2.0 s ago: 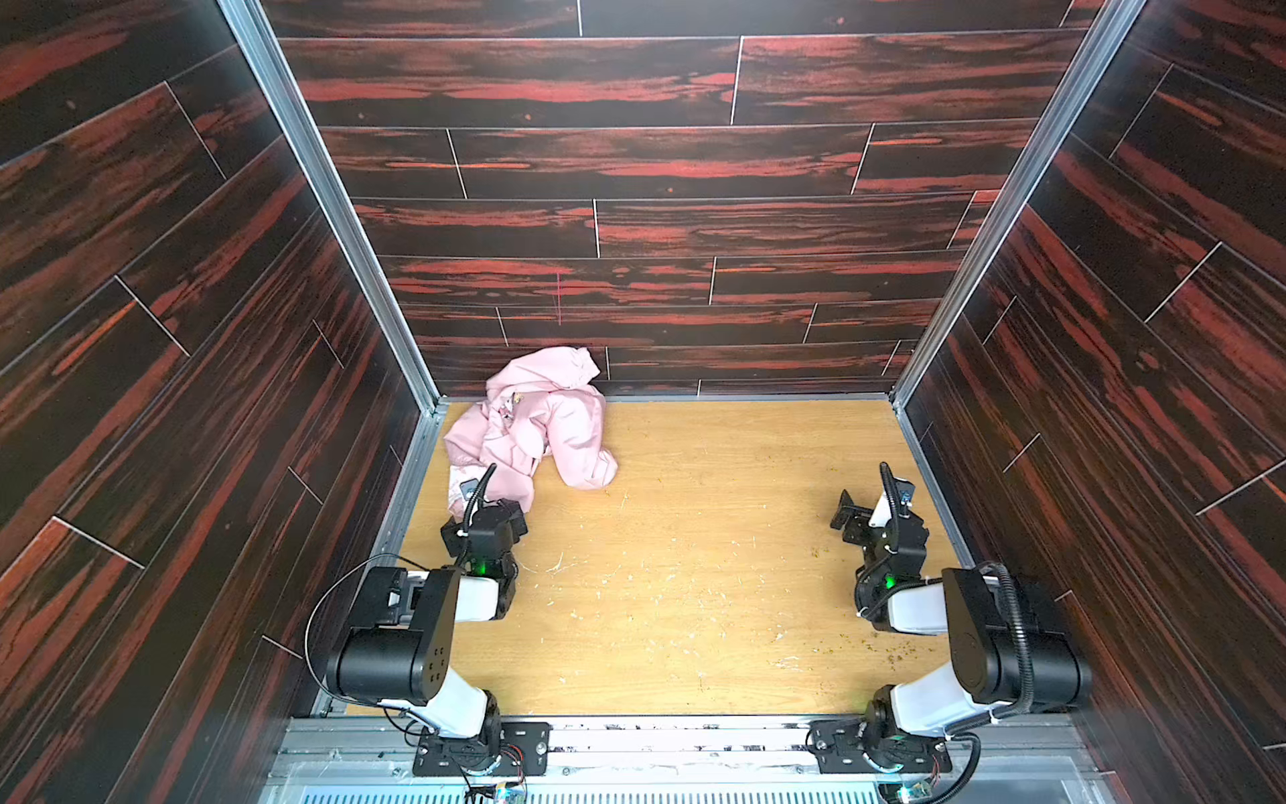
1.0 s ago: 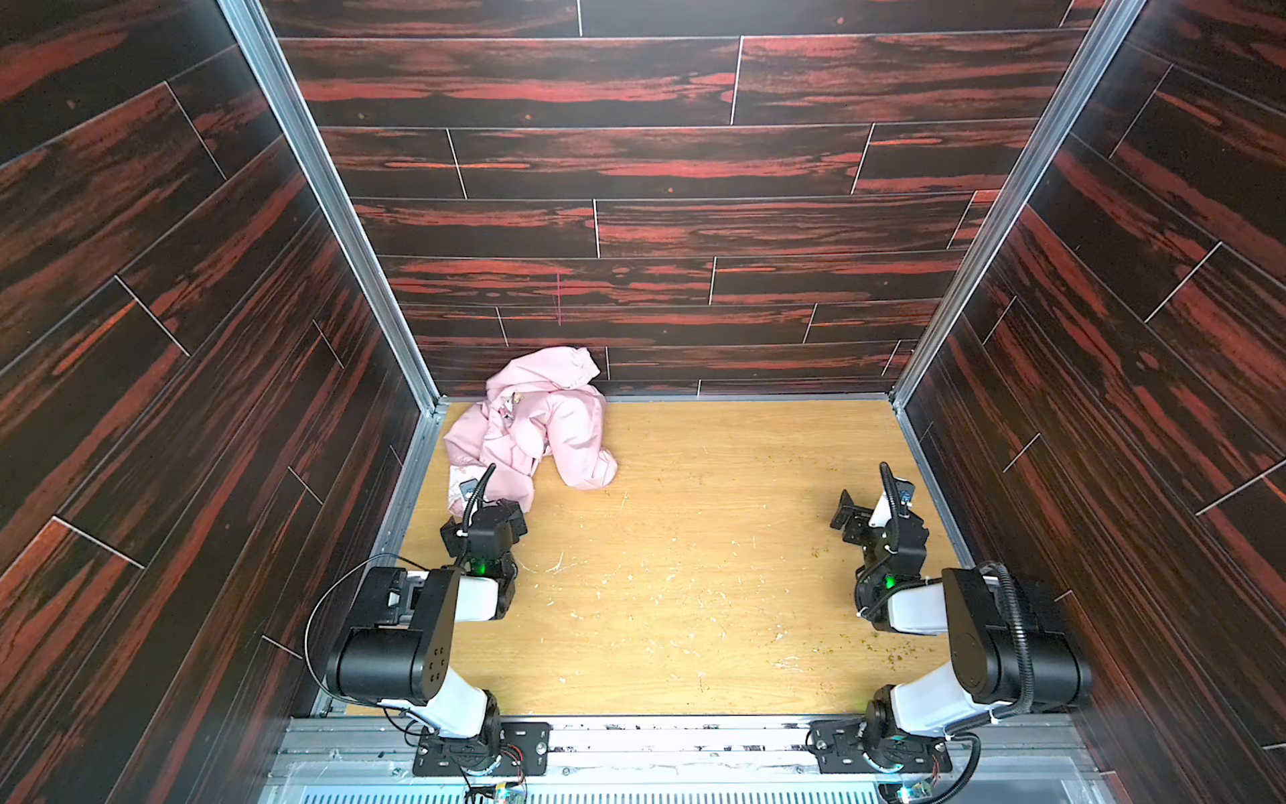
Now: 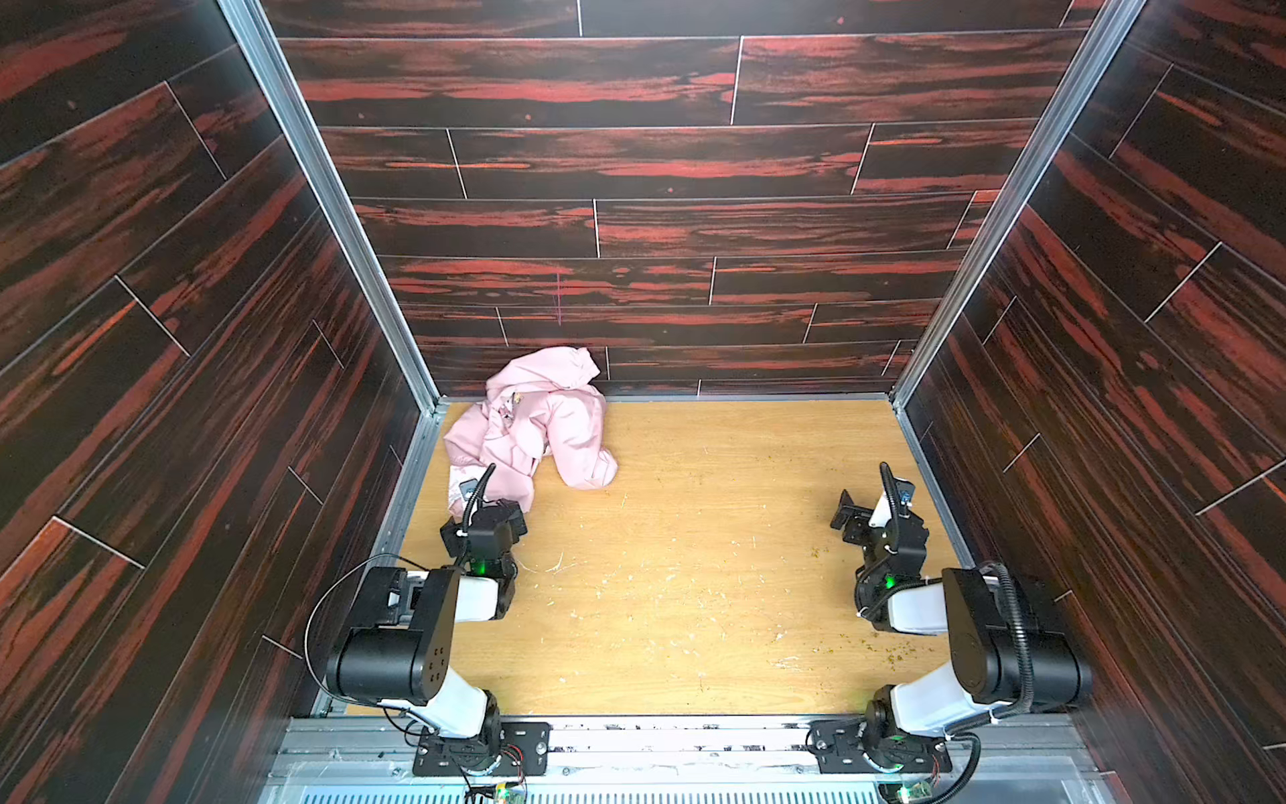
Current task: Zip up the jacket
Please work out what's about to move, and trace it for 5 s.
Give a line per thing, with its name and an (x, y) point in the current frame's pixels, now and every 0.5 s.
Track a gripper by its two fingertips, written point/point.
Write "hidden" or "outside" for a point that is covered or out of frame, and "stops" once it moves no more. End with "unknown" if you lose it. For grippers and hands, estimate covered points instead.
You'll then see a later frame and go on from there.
pink jacket: (530, 426) (530, 426) (530, 426) (530, 426) (531, 426) (571, 454) (654, 513) (669, 519) (669, 519) (669, 517) (653, 482)
robot's left gripper: (455, 519)/(502, 503) (435, 484)/(484, 461) (449, 433)/(493, 405) (502, 450)/(536, 433) (513, 442)/(540, 430) (559, 429)/(560, 429) (659, 447)/(679, 446) (608, 468)/(648, 462) (561, 491)/(603, 479) (597, 474)/(609, 471) (591, 392)/(592, 392)
robot's right gripper: (845, 492)/(894, 503) (874, 458)/(926, 477) (848, 429)/(881, 451) (798, 431)/(821, 452) (775, 434)/(801, 455) (778, 440)/(794, 451) (777, 456)/(800, 473) (772, 468)/(799, 483) (694, 484)/(726, 492) (687, 504)/(704, 507) (674, 475)/(675, 475)

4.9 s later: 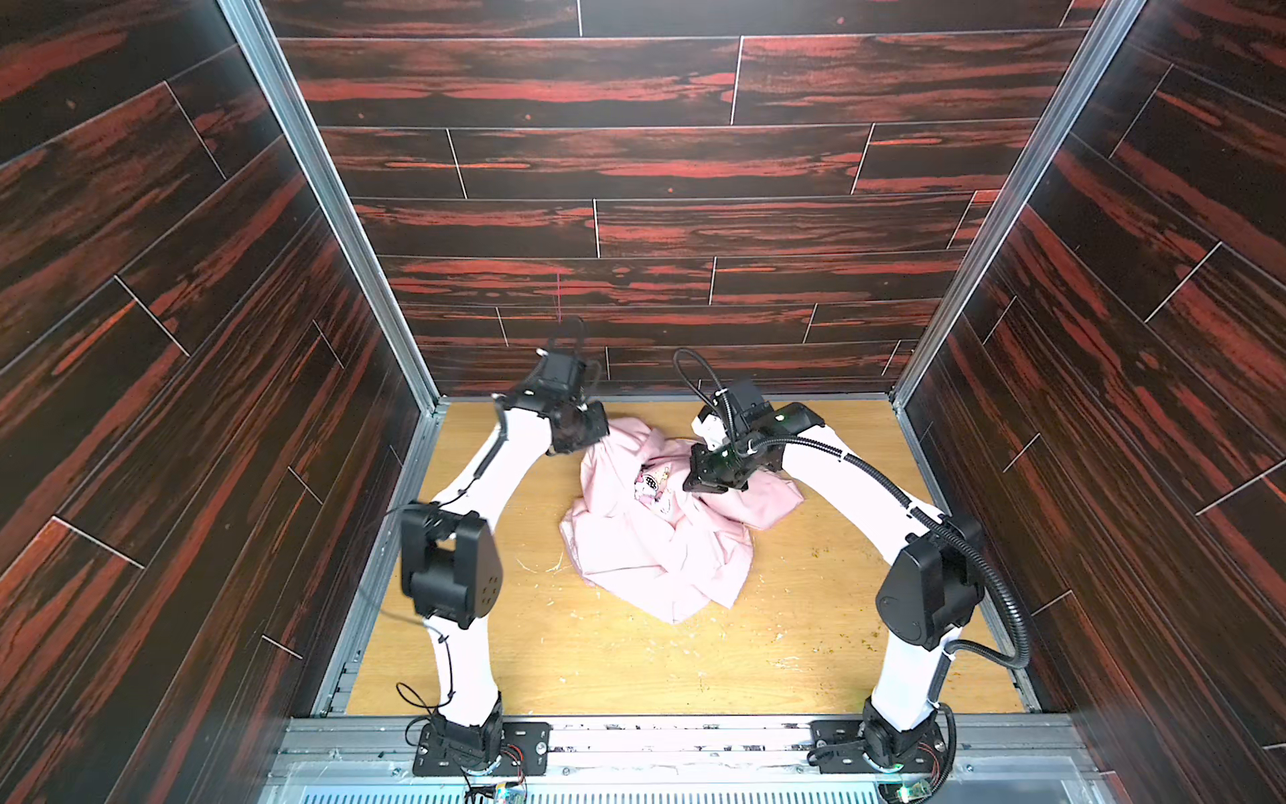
pink jacket: (669, 515) (607, 392) (657, 478) (671, 502) (679, 517) (679, 517) (679, 515) (695, 513) stops
robot's left gripper: (598, 432)/(598, 432) (572, 228)/(573, 227) (657, 357)/(658, 357) (607, 410)/(637, 392) (560, 470)/(586, 445) (578, 490)/(601, 465) (577, 488)/(599, 463) (575, 480)/(598, 454) (596, 504)/(620, 479) (635, 528)/(656, 507) (658, 489)/(658, 489)
robot's right gripper: (685, 487)/(685, 487) (646, 443)/(646, 443) (755, 508)/(758, 512) (758, 469)/(779, 484) (667, 497)/(698, 502) (656, 536)/(677, 536) (661, 515)/(661, 515) (763, 458)/(764, 458) (791, 479)/(813, 494) (768, 537)/(795, 548) (767, 546)/(797, 559)

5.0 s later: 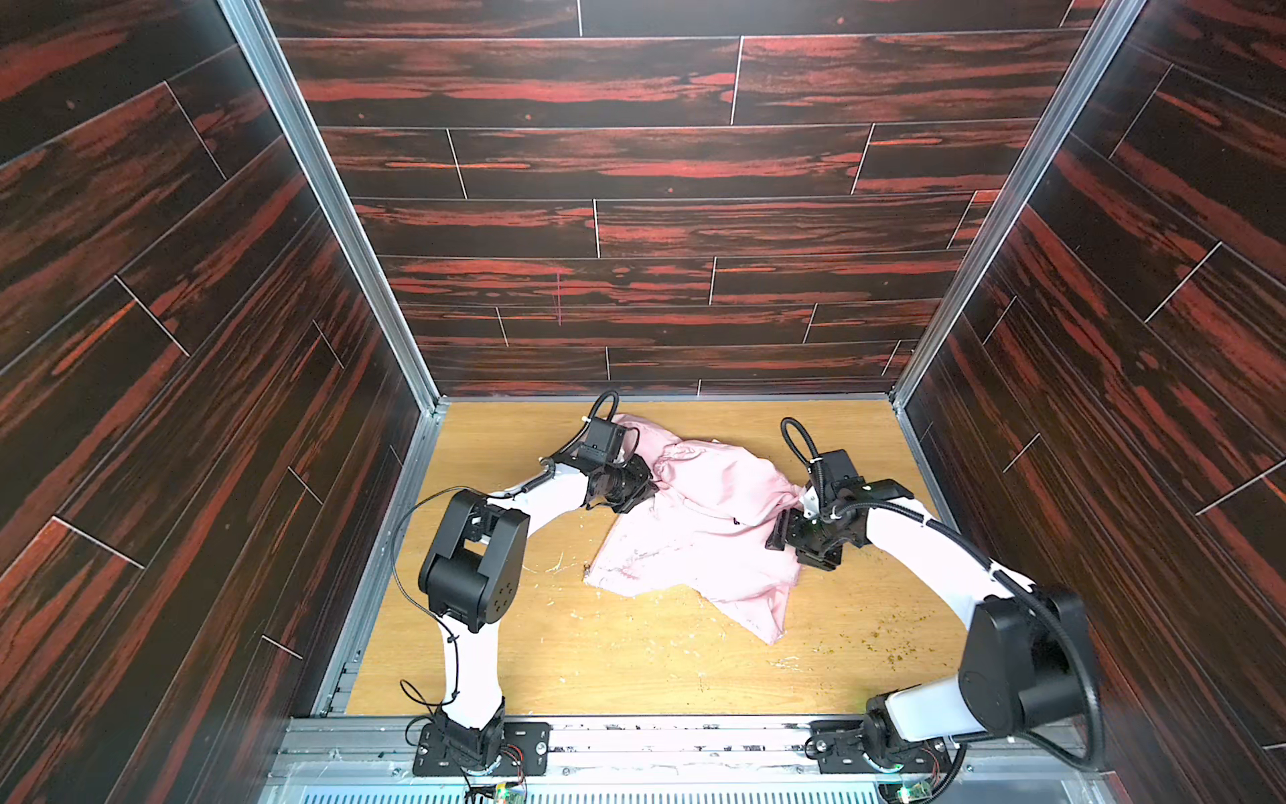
pink jacket: (701, 519) (695, 517) (673, 495) (640, 489) (626, 488) (625, 488) (627, 486) (657, 492) (662, 508) stops
robot's left gripper: (658, 489)/(658, 489) (652, 436)/(652, 436) (628, 358)/(629, 358) (596, 346)/(596, 346) (574, 345)/(574, 344) (573, 348)/(574, 348) (570, 347)/(570, 347) (597, 358)/(597, 358) (629, 386)/(629, 386) (622, 373)/(632, 361) (601, 394)/(624, 368)
robot's right gripper: (767, 546)/(797, 559) (762, 531)/(763, 531) (738, 486)/(739, 486) (730, 482)/(753, 491) (698, 537)/(723, 541) (670, 560)/(687, 563) (694, 533)/(695, 533) (809, 520)/(810, 521) (784, 567)/(785, 567) (688, 589)/(710, 588) (715, 540)/(742, 544)

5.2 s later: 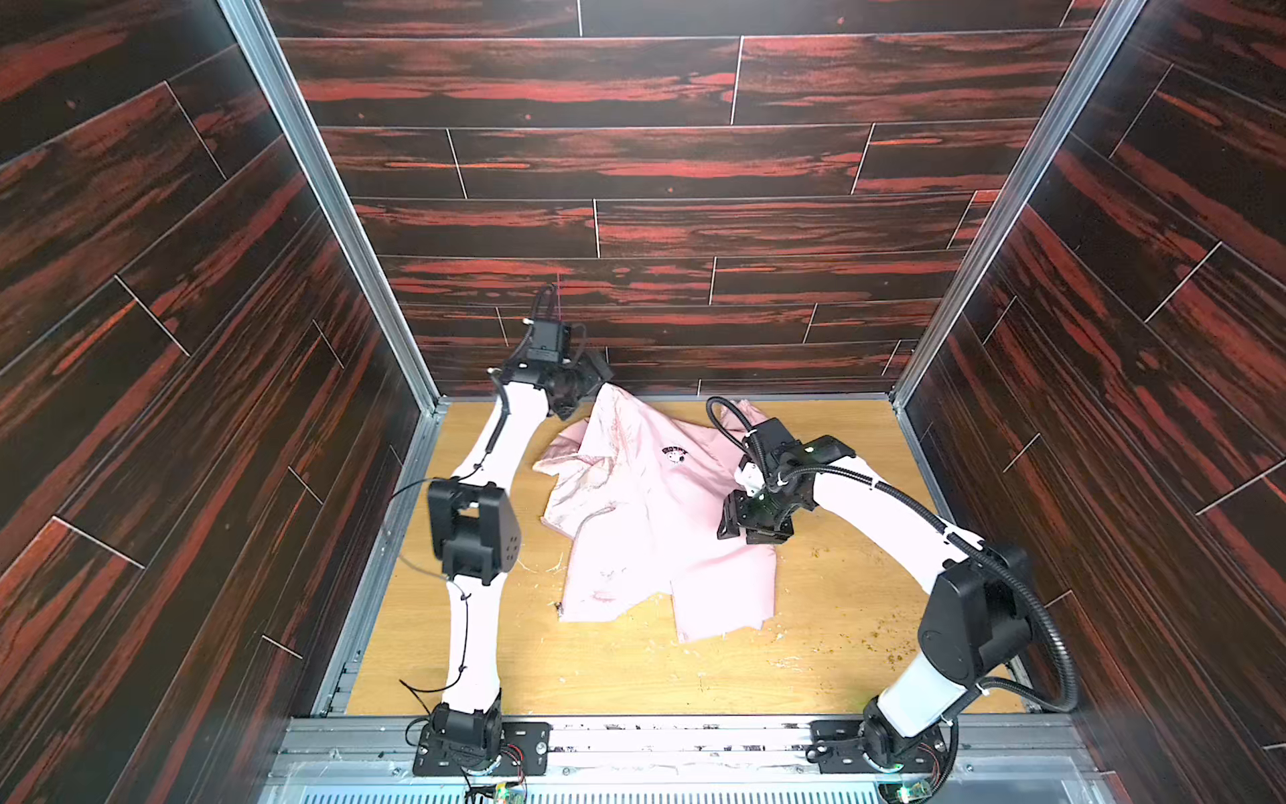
robot's left gripper: (578, 400)/(609, 370) (541, 506)/(574, 479) (562, 579)/(589, 556) (593, 571)/(600, 566) (550, 578)/(579, 563) (575, 569)/(592, 560) (597, 579)/(598, 578) (652, 524)/(653, 524) (742, 567)/(766, 557) (709, 525)/(736, 507) (665, 518)/(693, 499)
robot's right gripper: (719, 536)/(746, 541) (699, 530)/(723, 535) (629, 551)/(652, 549) (652, 565)/(675, 564) (644, 566)/(667, 564) (656, 574)/(679, 572) (659, 573)/(683, 570) (687, 552)/(710, 554) (756, 555)/(779, 565) (749, 569)/(772, 579) (714, 578)/(738, 584)

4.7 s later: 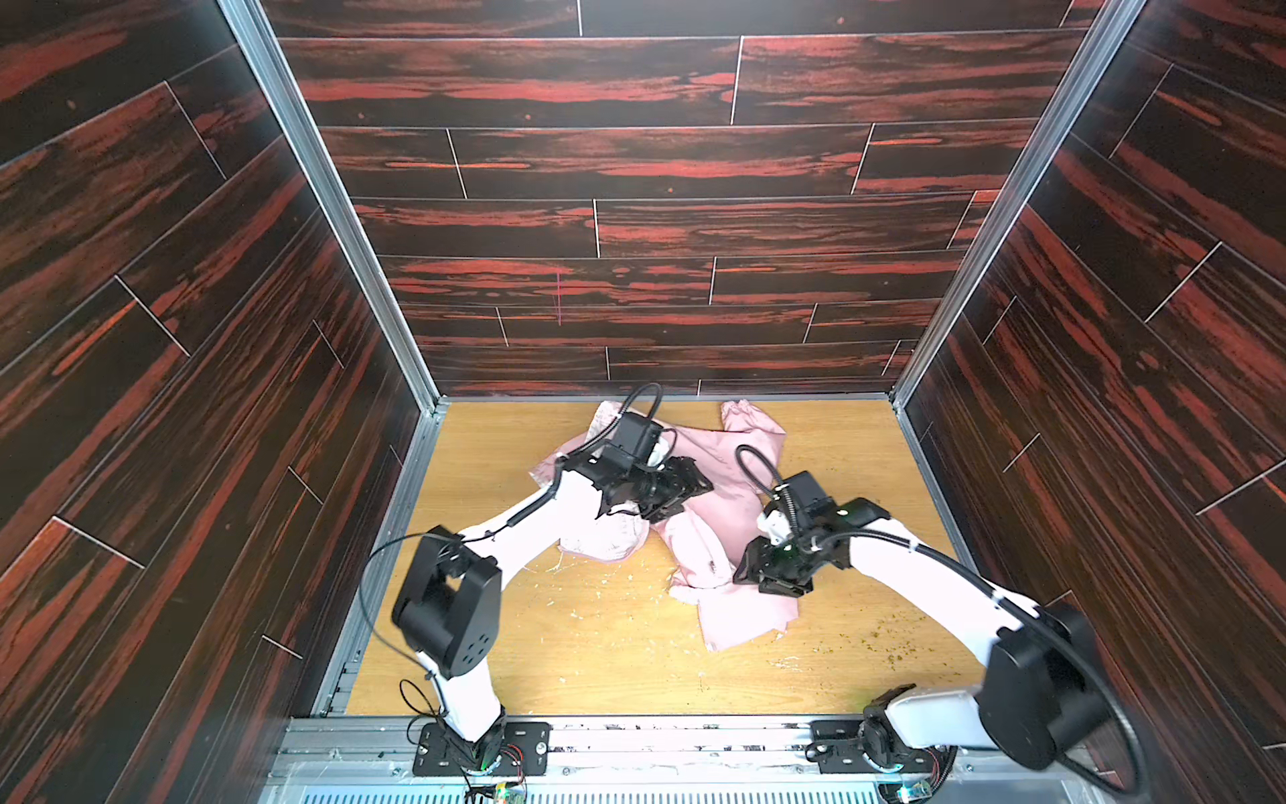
pink jacket: (683, 509) (683, 509) (683, 509) (683, 509) (683, 509) (683, 509) (684, 507) (685, 507) (687, 505) (663, 496) (651, 494)
robot's left gripper: (686, 508)/(714, 489) (667, 520)/(695, 501) (669, 518)/(696, 499) (586, 533)/(608, 511) (561, 556)/(575, 536) (567, 544)/(574, 533) (568, 511)/(569, 511) (568, 495)/(569, 494) (569, 463)/(569, 463) (564, 401)/(565, 401) (562, 373)/(562, 373)
robot's right gripper: (734, 581)/(758, 590) (709, 566)/(732, 571) (699, 561)/(722, 566) (699, 567)/(717, 570) (700, 568)/(715, 571) (703, 571)/(713, 572) (688, 560)/(711, 562) (689, 566)/(706, 567) (703, 564)/(705, 564) (694, 527)/(696, 527) (657, 556)/(658, 555)

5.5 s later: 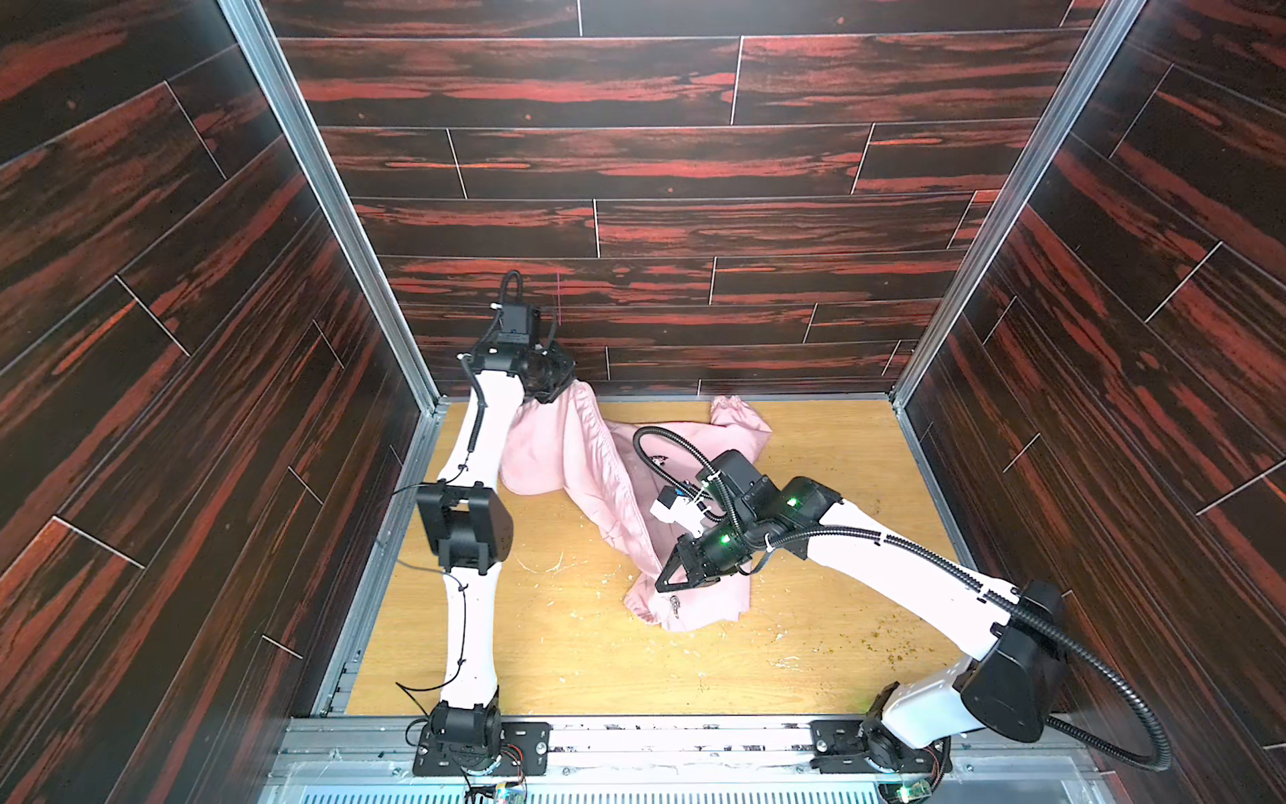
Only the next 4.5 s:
robot's left gripper: (576, 376)/(577, 376) (612, 407)/(613, 406) (624, 418)/(625, 417) (614, 423)/(632, 401) (585, 411)/(618, 382) (549, 458)/(589, 428) (586, 572)/(628, 551) (618, 582)/(631, 576) (598, 571)/(598, 571) (590, 572)/(595, 569)
robot's right gripper: (658, 588)/(659, 588) (685, 589)/(686, 589) (681, 606)/(682, 607) (678, 604)/(690, 609) (695, 576)/(729, 582) (733, 528)/(779, 538) (737, 545)/(772, 560) (723, 573)/(744, 586) (738, 574)/(738, 574) (740, 569)/(750, 576)

